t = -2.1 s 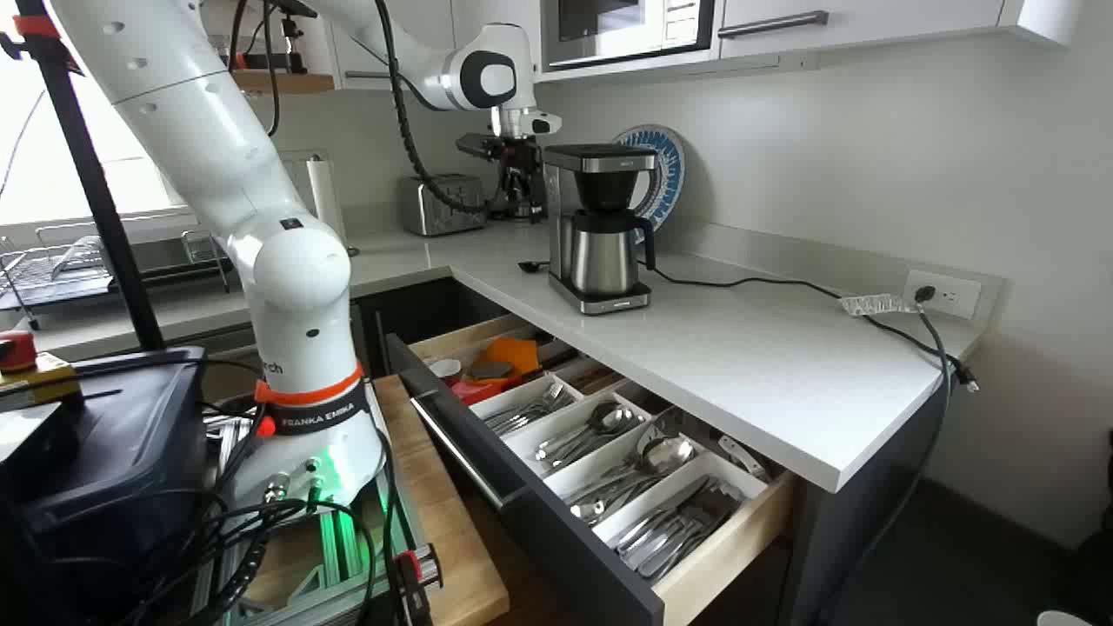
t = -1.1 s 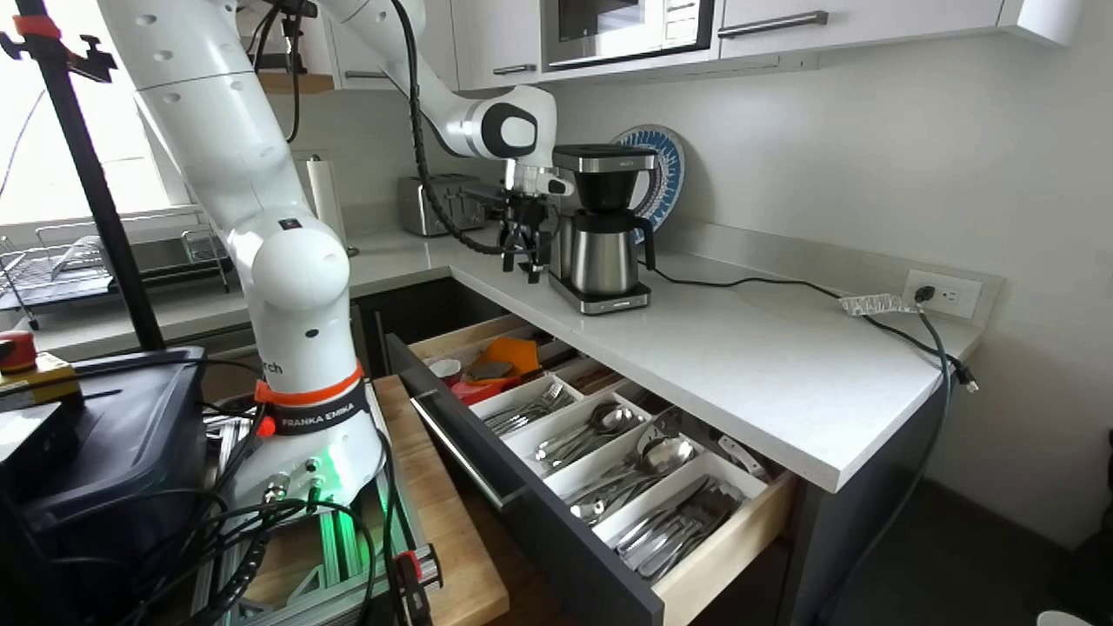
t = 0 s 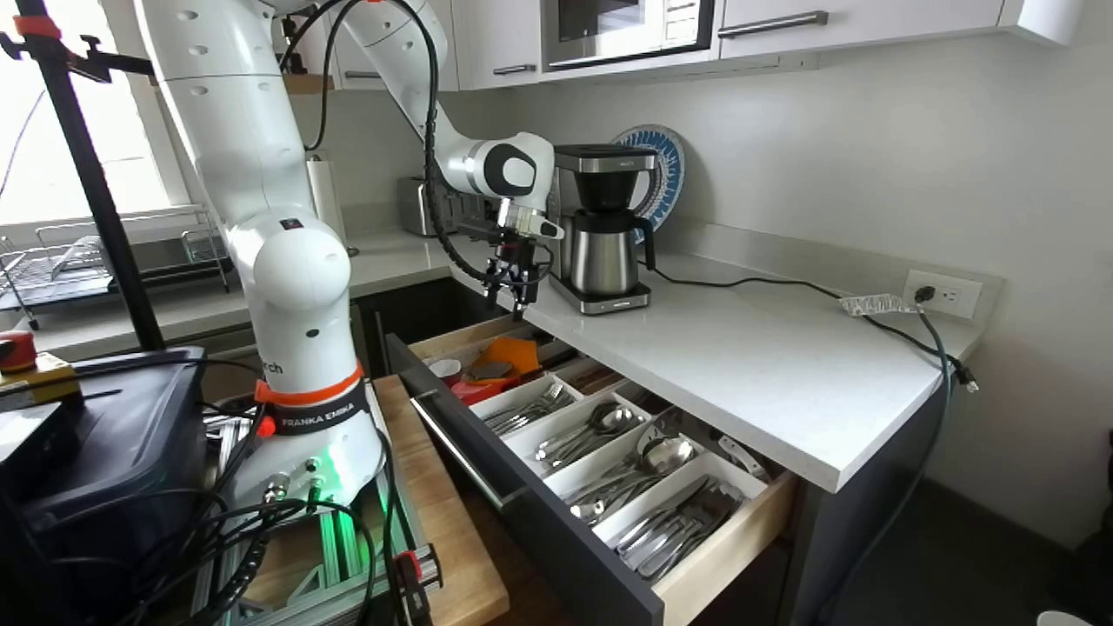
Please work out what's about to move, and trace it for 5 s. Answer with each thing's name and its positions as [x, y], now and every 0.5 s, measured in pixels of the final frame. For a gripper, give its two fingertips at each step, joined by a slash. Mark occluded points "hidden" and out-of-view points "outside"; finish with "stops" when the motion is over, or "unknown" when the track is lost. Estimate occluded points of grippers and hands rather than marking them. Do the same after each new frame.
gripper: [517, 322]/[491, 311] [505, 342]/[479, 331] [518, 371]/[491, 363] [519, 370]/[491, 362] [527, 378]/[498, 371] [538, 396]/[510, 387] [542, 406]/[521, 396] [542, 411]/[526, 401] [544, 411]/[530, 403] stops

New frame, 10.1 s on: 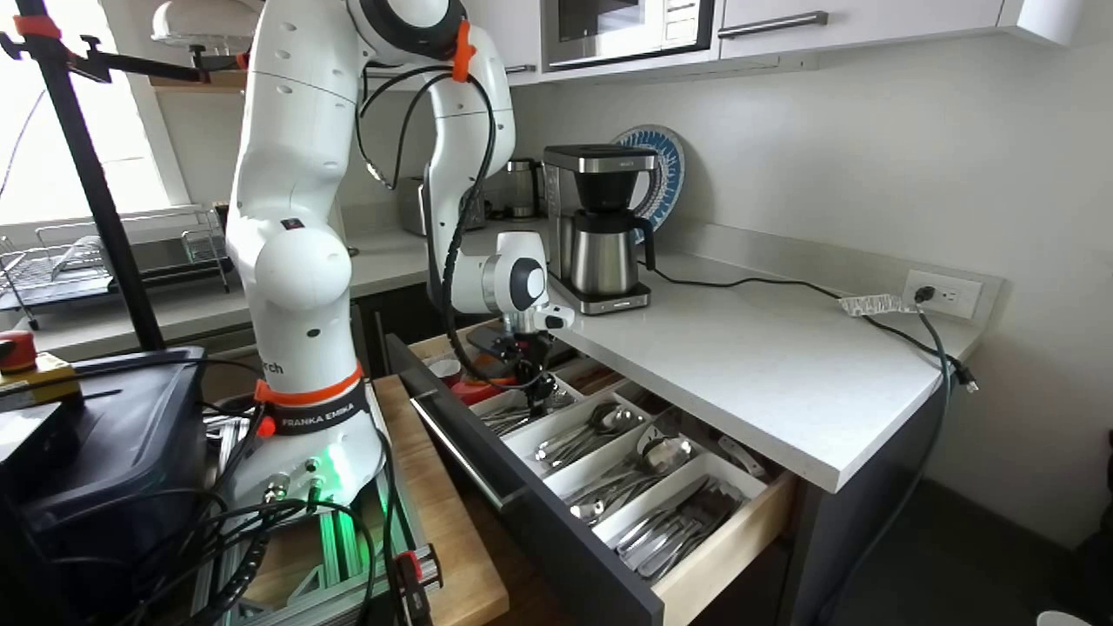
silver fork: [529, 414] [529, 414] [529, 414] [529, 413] [533, 400] [543, 382] [555, 362] [594, 340] [625, 323] [630, 324] [642, 328]
gripper: [537, 414]/[535, 413] [537, 412]/[535, 411] [538, 411]/[536, 410] [539, 408]/[537, 408] [541, 399]/[539, 399] [554, 368]/[552, 367] [566, 359]/[565, 359] [607, 338]/[605, 338] [642, 322]/[641, 321] [644, 321]/[643, 320] [654, 329]/[653, 328]

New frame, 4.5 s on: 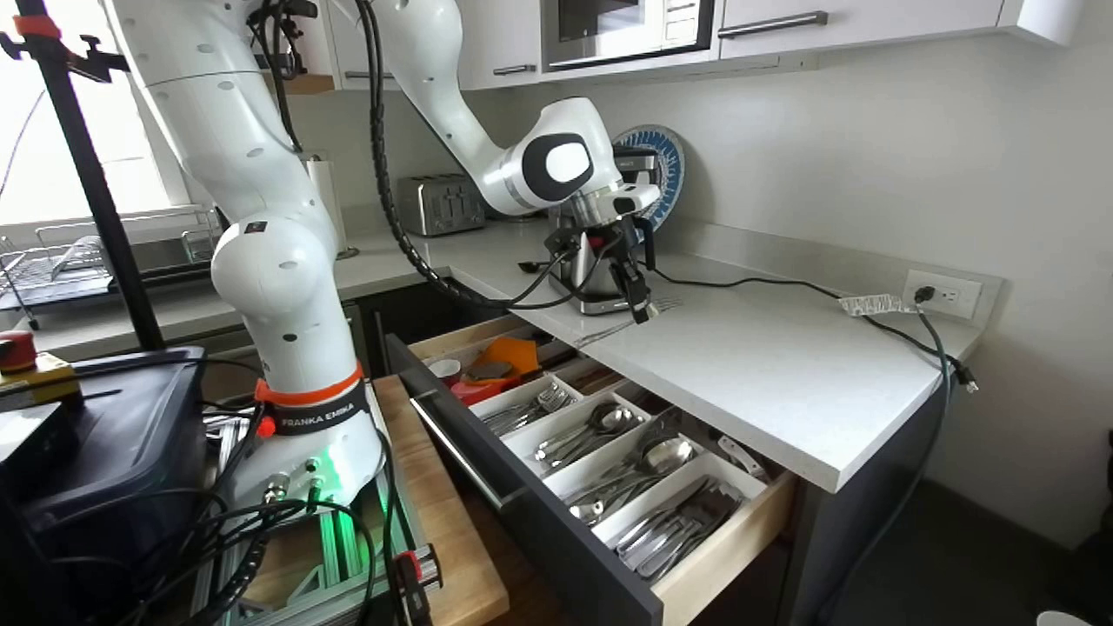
silver fork: [630, 323] [641, 327] [650, 332] [657, 337] stops
gripper: [644, 321]/[642, 320] [654, 328]/[653, 327] [663, 333]/[663, 331] [671, 349]/[671, 347] [675, 348]/[673, 335] [676, 356]/[670, 329] [658, 341]/[645, 317] [626, 345]/[604, 323] [613, 352]/[586, 330] [584, 388]/[551, 365] [592, 419]/[558, 397]

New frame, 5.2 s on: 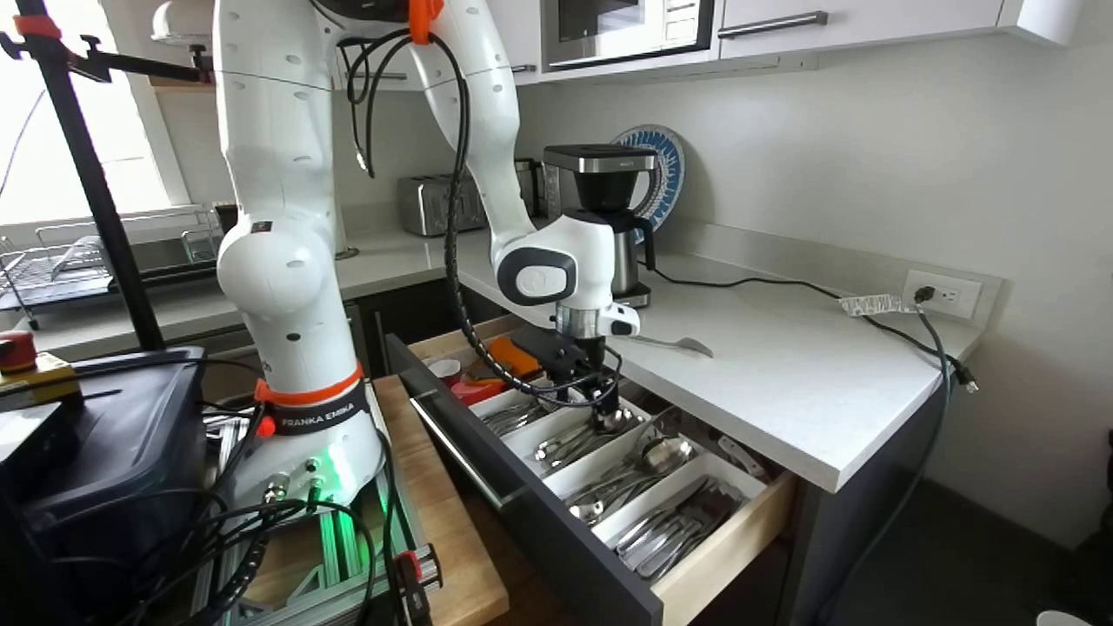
gripper: [597, 427]/[563, 406] [598, 435]/[572, 419] [603, 432]/[581, 419] [600, 437]/[585, 426] [596, 434]/[592, 432] [598, 436]/[593, 432] [598, 436]/[593, 433] [599, 436]/[595, 434] [607, 429]/[605, 427] [607, 426]/[592, 416] [602, 433]/[582, 419]

